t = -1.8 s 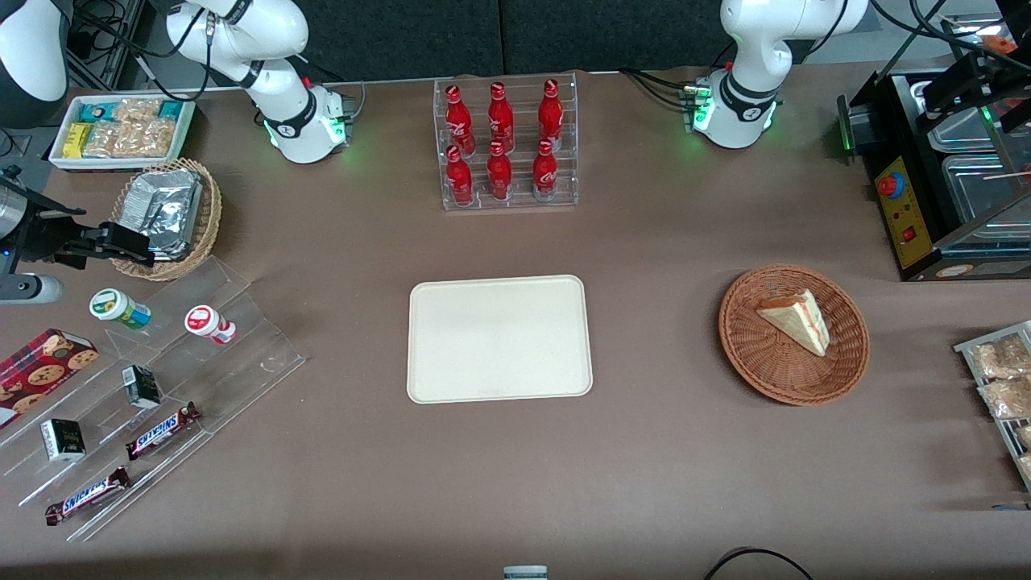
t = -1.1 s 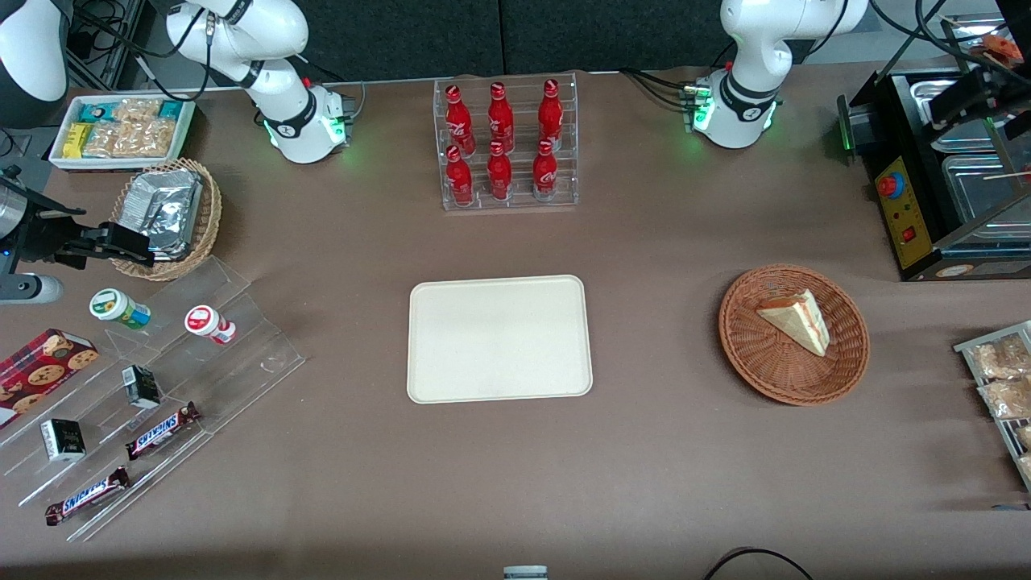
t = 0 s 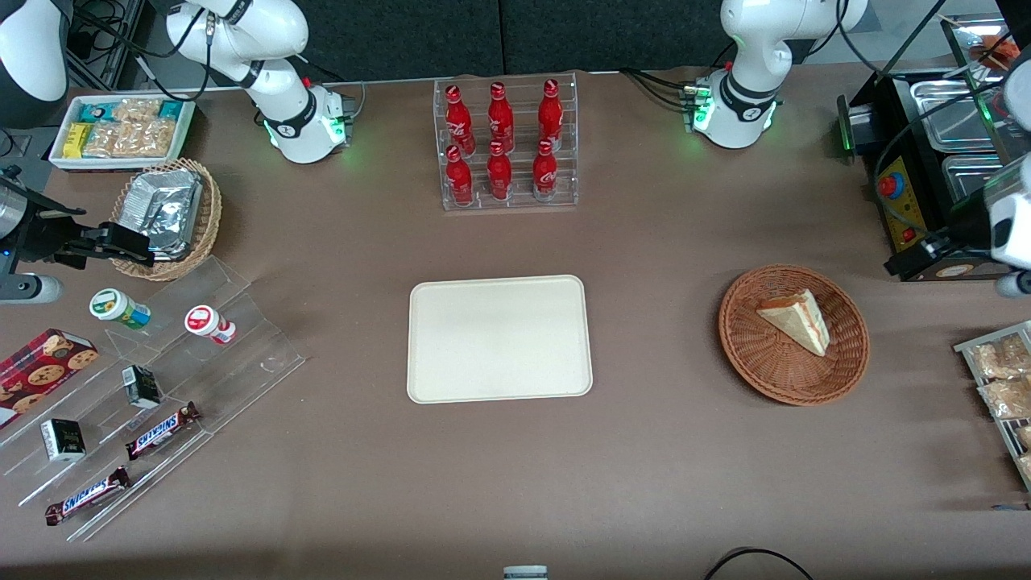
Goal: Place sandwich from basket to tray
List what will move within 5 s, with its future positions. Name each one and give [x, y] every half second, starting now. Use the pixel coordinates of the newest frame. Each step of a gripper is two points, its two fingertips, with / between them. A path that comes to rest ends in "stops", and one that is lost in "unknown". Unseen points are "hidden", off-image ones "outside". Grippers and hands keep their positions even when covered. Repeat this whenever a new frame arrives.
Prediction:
triangular sandwich: [797, 321] [797, 321] [797, 321] [797, 321] [797, 321] [798, 322] [799, 324] [800, 313] [801, 301] [732, 299] [635, 311]
gripper: [892, 267]/[940, 243] [857, 301]/[887, 269] [818, 322]/[842, 287] [800, 332]/[822, 297] [795, 326]/[817, 290] [792, 324]/[812, 290] [790, 321]/[804, 298] [797, 314]/[804, 303] [800, 288]/[810, 276] [727, 273]/[742, 264] [617, 275]/[633, 271]

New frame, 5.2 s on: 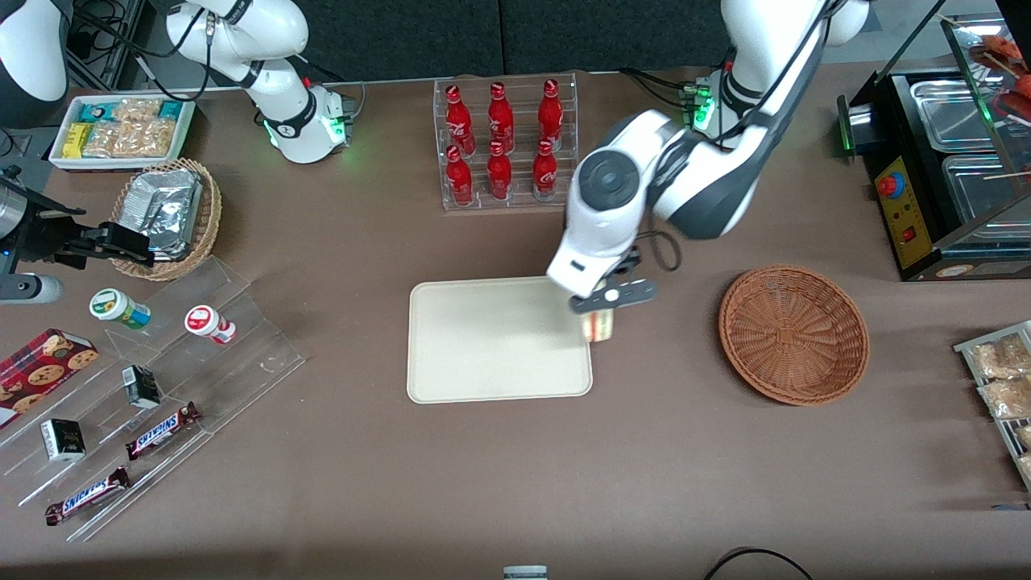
triangular sandwich: [598, 317] [558, 340] [537, 343] [539, 343] [532, 340] stops
gripper: [588, 282]/[604, 279] [543, 311]/[558, 309] [531, 315]/[546, 314] [532, 320]/[546, 319] [525, 318]/[543, 316] [512, 322]/[555, 316] [525, 298]/[576, 286] [628, 254]/[687, 231] [757, 217]/[824, 198] [866, 150]/[941, 139] [911, 102]/[984, 97]

